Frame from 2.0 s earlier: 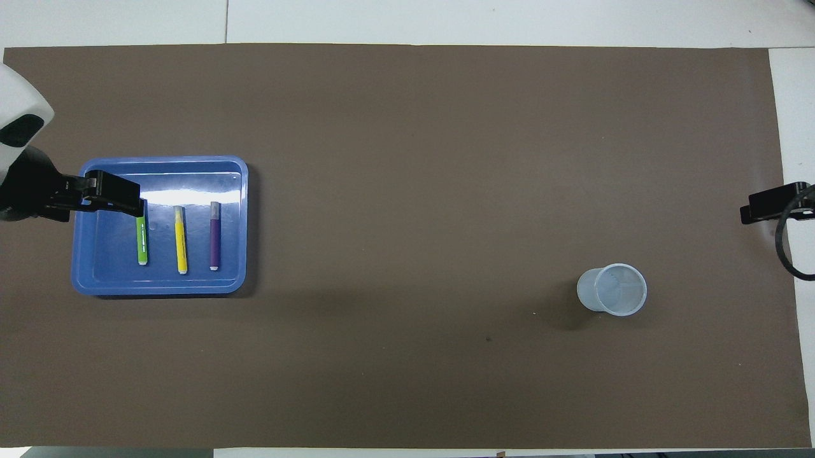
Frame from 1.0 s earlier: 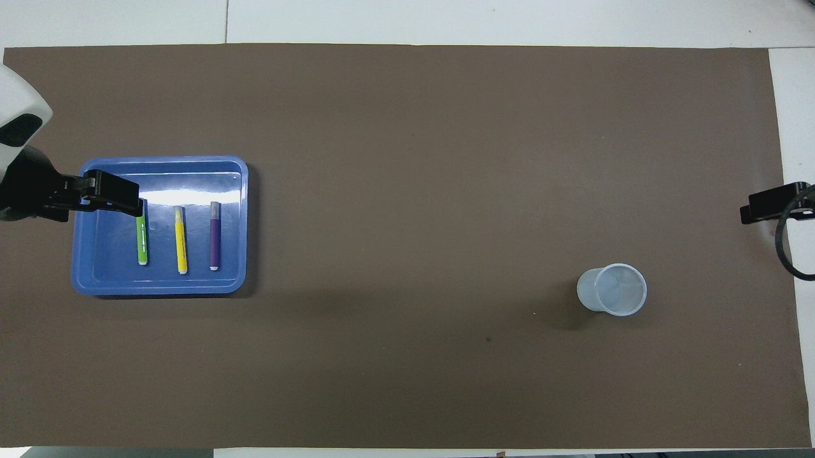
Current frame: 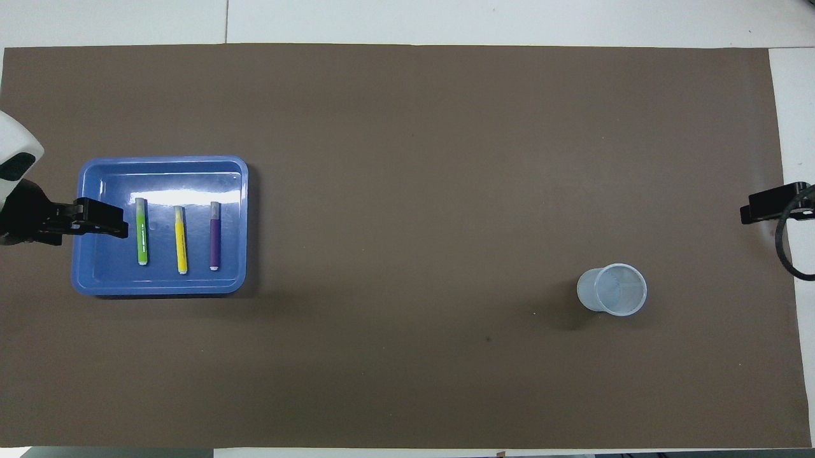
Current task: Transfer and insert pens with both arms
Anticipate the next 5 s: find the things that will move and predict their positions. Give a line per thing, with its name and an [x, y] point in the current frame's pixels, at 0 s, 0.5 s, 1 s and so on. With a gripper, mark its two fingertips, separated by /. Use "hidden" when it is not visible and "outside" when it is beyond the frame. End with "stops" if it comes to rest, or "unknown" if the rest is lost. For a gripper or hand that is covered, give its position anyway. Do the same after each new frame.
green pen: [141, 232] [141, 232] [141, 232] [141, 232] [141, 232] [145, 231] [146, 230] [132, 223] [139, 216] [197, 229] [315, 240]
robot's left gripper: [124, 229]/[61, 236] [128, 226]/[75, 233] [148, 221]/[102, 223] [158, 225]/[116, 227] [160, 227]/[124, 228] [152, 225]/[140, 225] [150, 225]/[143, 225] [139, 218]/[131, 219] [137, 208]/[128, 210] [216, 222]/[209, 230] [298, 233]/[295, 244]
robot's right gripper: outside/[748, 214] outside/[748, 214] outside/[748, 214] outside/[748, 214] outside/[749, 214] outside/[747, 216] [808, 219]/[737, 220] [807, 223]/[737, 224] [754, 220]/[695, 219] [673, 242]/[633, 214] [615, 253]/[579, 216]

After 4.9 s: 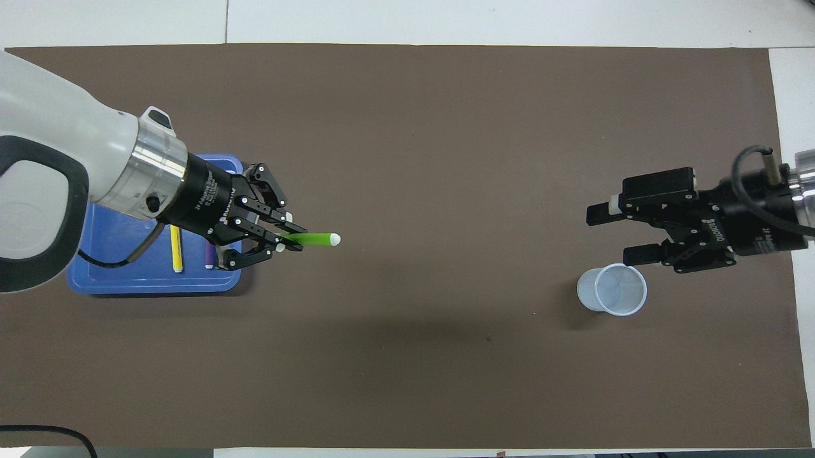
green pen: [303, 239] [381, 251] [396, 266] [398, 262] [399, 261] [399, 256] [401, 254] [404, 254] [427, 254] [585, 249] [629, 271]
robot's left gripper: [287, 233]/[284, 244] [373, 247]/[373, 258] [387, 265]/[387, 277] [389, 260]/[389, 271] [390, 258]/[391, 270] [390, 254]/[391, 266] [391, 252]/[392, 263] [392, 252]/[393, 264] [380, 223]/[386, 285] [362, 211]/[363, 277] [306, 203]/[294, 265]
robot's right gripper: [623, 256]/[589, 218] [494, 244]/[449, 212] [458, 242]/[415, 211] [433, 263]/[395, 236] [433, 273]/[400, 251] [429, 264]/[404, 247] [424, 256]/[408, 245] [421, 252]/[412, 246] [456, 245]/[447, 240] [602, 234]/[591, 235] [663, 253]/[652, 254]

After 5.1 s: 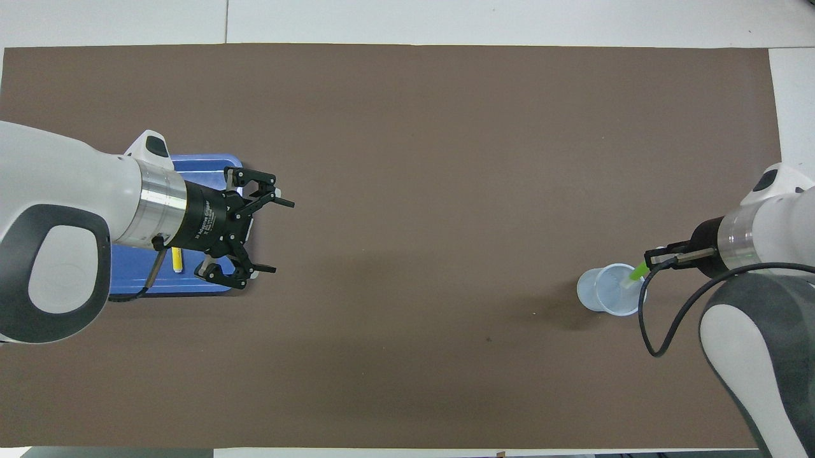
green pen: [634, 275] [626, 286] [614, 281] [607, 276] [609, 279] [612, 292] stops
yellow pen: [176, 238] [176, 238] [176, 238] [176, 238] [176, 238] [176, 238] [175, 238] [174, 239] [164, 236] [177, 228] [244, 225]
robot's left gripper: [296, 204]/[282, 264] [223, 210]/[187, 255] [174, 225]/[124, 237] [186, 232]/[138, 233] [197, 231]/[152, 230] [196, 229]/[156, 228] [188, 229]/[156, 228] [179, 226]/[169, 226] [174, 226]/[167, 226] [169, 212]/[161, 215] [229, 210]/[223, 220]
robot's right gripper: [660, 256]/[649, 257] [650, 268]/[641, 270] [649, 260]/[628, 263] [689, 243]/[632, 253] [618, 259]/[572, 242] [592, 256]/[549, 227] [561, 247]/[517, 217] [548, 249]/[504, 220] [542, 253]/[500, 222] [542, 258]/[502, 226] [525, 259]/[484, 226]

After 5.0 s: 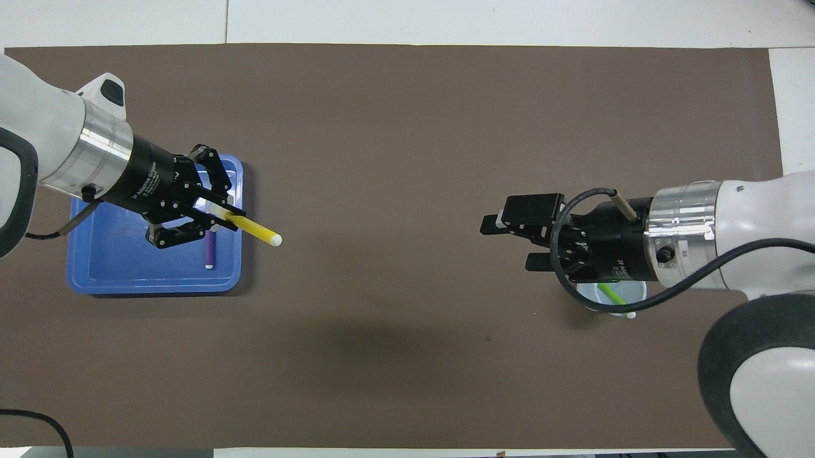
yellow pen: [246, 225] [303, 239] [375, 251] [382, 257] [383, 258] [383, 258] [384, 258] [393, 258] [441, 271] [595, 262] [620, 276]
robot's left gripper: [231, 211]/[225, 220] [302, 235]/[299, 246] [364, 249]/[364, 260] [376, 254]/[376, 266] [377, 254]/[377, 266] [377, 254]/[377, 266] [377, 254]/[377, 266] [378, 254]/[379, 267] [368, 223]/[371, 285] stops
robot's right gripper: [525, 259]/[483, 226] [483, 258]/[440, 221] [457, 261]/[416, 221] [427, 269]/[385, 230] [426, 264]/[382, 233] [416, 256]/[386, 235] [409, 246]/[398, 238] [412, 247]/[403, 241] [517, 253]/[505, 252] [641, 237]/[629, 239] [641, 257]/[631, 259]

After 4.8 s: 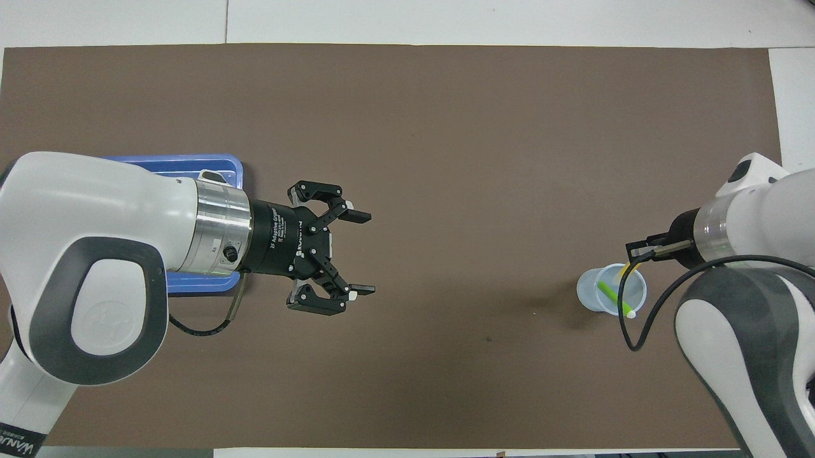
robot's left gripper: [365, 219]/[369, 285] [364, 218]/[367, 284] [339, 215]/[327, 280] [294, 223]/[266, 278] [240, 232]/[194, 262] [208, 233]/[158, 239] [215, 236]/[168, 233] [218, 231]/[176, 228] [221, 230]/[184, 227] [215, 227]/[196, 226] [208, 226]/[200, 225]
robot's right gripper: [642, 247]/[631, 249] [642, 256]/[631, 258] [668, 243]/[618, 252] [652, 234]/[594, 236] [589, 222]/[547, 193] [544, 238]/[499, 208] [537, 244]/[492, 213] stops

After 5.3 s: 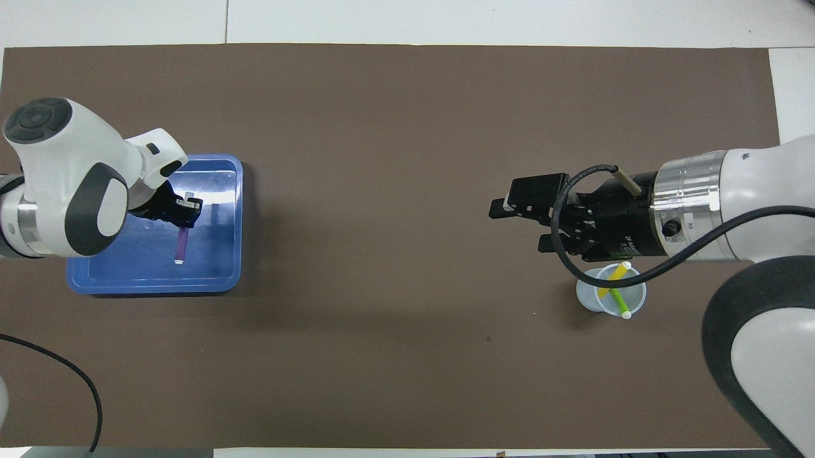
purple pen: [185, 228] [180, 224] [265, 225] [331, 224] [359, 224] [360, 229] [360, 224] [360, 224] [362, 224] [380, 223] [407, 223]
robot's left gripper: [195, 221]/[187, 221] [189, 213]/[180, 216] [271, 219]/[264, 227] [330, 209]/[326, 220] [354, 221]/[353, 233] [357, 221]/[355, 232] [357, 219]/[356, 230] [358, 219]/[356, 230] [358, 220]/[357, 231] [360, 218]/[359, 231] [350, 187]/[343, 256]
robot's right gripper: [537, 241]/[492, 210] [538, 239]/[493, 207] [534, 242]/[489, 209] [486, 257]/[438, 222] [429, 243]/[383, 202] [408, 243]/[367, 218] [394, 238]/[365, 221] [393, 230]/[370, 215] [388, 226]/[373, 216] [387, 221]/[377, 215] [414, 215]/[404, 209]

